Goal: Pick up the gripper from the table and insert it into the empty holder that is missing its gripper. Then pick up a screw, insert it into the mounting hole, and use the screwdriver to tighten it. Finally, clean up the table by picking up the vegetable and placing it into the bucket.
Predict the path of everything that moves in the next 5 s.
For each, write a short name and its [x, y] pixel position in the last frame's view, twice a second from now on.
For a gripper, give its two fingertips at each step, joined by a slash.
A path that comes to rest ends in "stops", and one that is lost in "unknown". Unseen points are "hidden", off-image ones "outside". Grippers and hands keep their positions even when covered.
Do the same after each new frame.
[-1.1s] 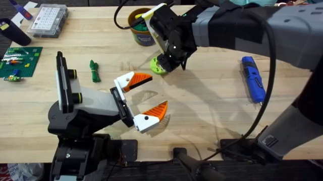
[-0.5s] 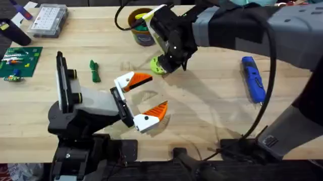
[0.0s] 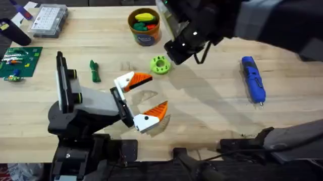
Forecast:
right gripper with orange fingers: [173, 59]/[189, 44] [173, 62]/[194, 45] [196, 56]/[226, 37] [195, 51]/[227, 33] [178, 47]/[207, 32] [160, 55]/[184, 41] [153, 63]/[174, 50] [152, 65]/[172, 53] [151, 66]/[172, 54] [151, 68]/[171, 56] [152, 68]/[168, 58]

